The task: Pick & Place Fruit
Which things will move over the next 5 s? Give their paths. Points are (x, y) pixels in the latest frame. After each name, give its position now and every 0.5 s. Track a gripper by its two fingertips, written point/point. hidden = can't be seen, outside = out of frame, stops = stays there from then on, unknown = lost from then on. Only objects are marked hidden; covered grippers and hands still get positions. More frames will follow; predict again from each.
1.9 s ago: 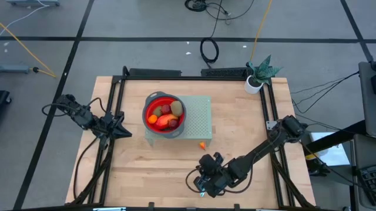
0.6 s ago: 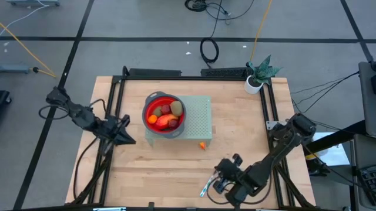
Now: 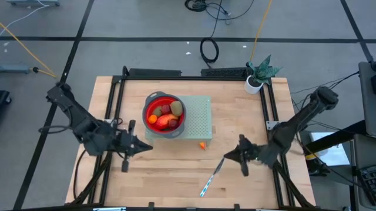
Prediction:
robot's left gripper: (153, 148)/(153, 148) (167, 154)/(167, 154) (183, 159)/(183, 159) (204, 179)/(204, 179) (205, 181)/(205, 181) (206, 170)/(206, 170) (205, 164)/(205, 164) (203, 157)/(203, 157) (204, 151)/(204, 151) (204, 150)/(206, 151) (201, 148)/(208, 153)
robot's right gripper: (224, 156)/(224, 156) (231, 139)/(231, 139) (242, 135)/(242, 135) (250, 140)/(250, 140) (250, 141)/(250, 141) (250, 142)/(250, 142) (250, 142)/(250, 142) (250, 142)/(250, 142) (250, 143)/(250, 143) (250, 143)/(250, 143) (251, 146)/(251, 146)

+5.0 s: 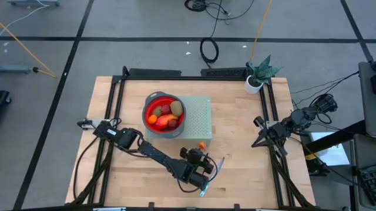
small orange fruit: (202, 145) (202, 145) (203, 145) (203, 144) (204, 143) (203, 146) (201, 154) (200, 157) hidden hidden hidden
robot's left gripper: (201, 148)/(208, 153) (198, 146)/(206, 151) (198, 146)/(206, 150) (199, 145)/(206, 149) (201, 147)/(202, 147) (199, 152)/(200, 152) (196, 157)/(196, 157) (194, 164)/(195, 164) (203, 161)/(204, 161) (205, 154)/(210, 162) (204, 156)/(208, 163)

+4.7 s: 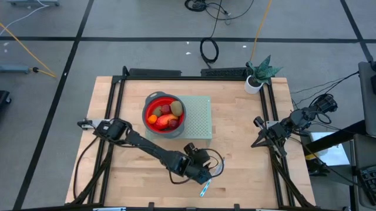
small orange fruit: hidden hidden hidden hidden hidden hidden (205, 161) (200, 155) (194, 146) (186, 128) (172, 120)
robot's left gripper: (205, 154)/(210, 163) (203, 154)/(206, 160) (200, 155)/(203, 160) (200, 155)/(203, 160) (200, 155)/(203, 160) (202, 160)/(204, 163) (204, 162)/(206, 165) (203, 162)/(205, 166) (192, 145)/(194, 149) (180, 125)/(183, 128) (167, 117)/(170, 120)
robot's right gripper: (251, 146)/(251, 146) (250, 147)/(250, 147) (250, 147)/(250, 147) (250, 147)/(250, 147) (250, 147)/(250, 147) (250, 147)/(250, 147) (250, 147)/(250, 147) (250, 147)/(250, 147) (250, 147)/(250, 147) (250, 146)/(250, 146) (247, 140)/(247, 140)

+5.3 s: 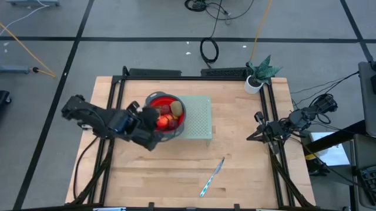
small orange fruit: (162, 120) (154, 109) (156, 109) (157, 109) (157, 108) stops
robot's left gripper: (155, 116)/(158, 119) (151, 108)/(154, 111) (154, 104)/(156, 107) (156, 110)/(157, 112) (155, 107)/(157, 110) (154, 105)/(159, 112) (153, 105)/(156, 113) (144, 99)/(145, 108) (142, 109)/(141, 119) (134, 108)/(134, 117) (134, 111)/(133, 121)
robot's right gripper: (246, 139)/(246, 139) (246, 139)/(246, 139) (246, 139)/(246, 139) (246, 139)/(246, 139) (246, 139)/(246, 139) (246, 139)/(246, 139) (242, 141)/(242, 141) (229, 144)/(229, 144) (221, 151)/(221, 151) (213, 160)/(213, 160) (209, 171)/(209, 171)

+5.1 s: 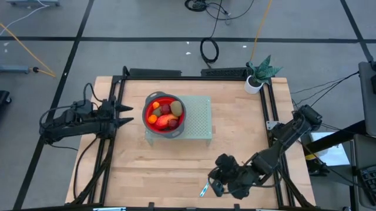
knife with blue handle: (212, 177) (212, 177) (212, 177) (212, 177) (212, 177) (212, 177) (212, 177) (212, 177) (212, 177) (213, 176) (221, 176)
robot's right gripper: (209, 174)/(209, 174) (212, 187)/(212, 187) (211, 186)/(211, 186) (208, 188)/(209, 188) (206, 188)/(211, 188) (203, 189)/(209, 189) (201, 183)/(207, 184) (204, 177)/(211, 179) (209, 179)/(216, 181) (209, 179)/(216, 181) (213, 178)/(219, 180)

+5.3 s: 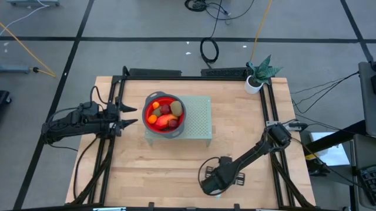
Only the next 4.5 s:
knife with blue handle: (225, 176) (227, 176) (229, 175) (229, 175) (230, 175) (228, 174) (226, 167) (226, 155) (221, 144) (216, 132)
robot's right gripper: (224, 174)/(231, 175) (226, 174)/(233, 174) (226, 174)/(232, 174) (227, 177)/(234, 179) (224, 184)/(231, 186) (223, 184)/(230, 185) (225, 180)/(226, 181) (222, 169)/(223, 169) (223, 158)/(224, 158) (218, 148)/(219, 148)

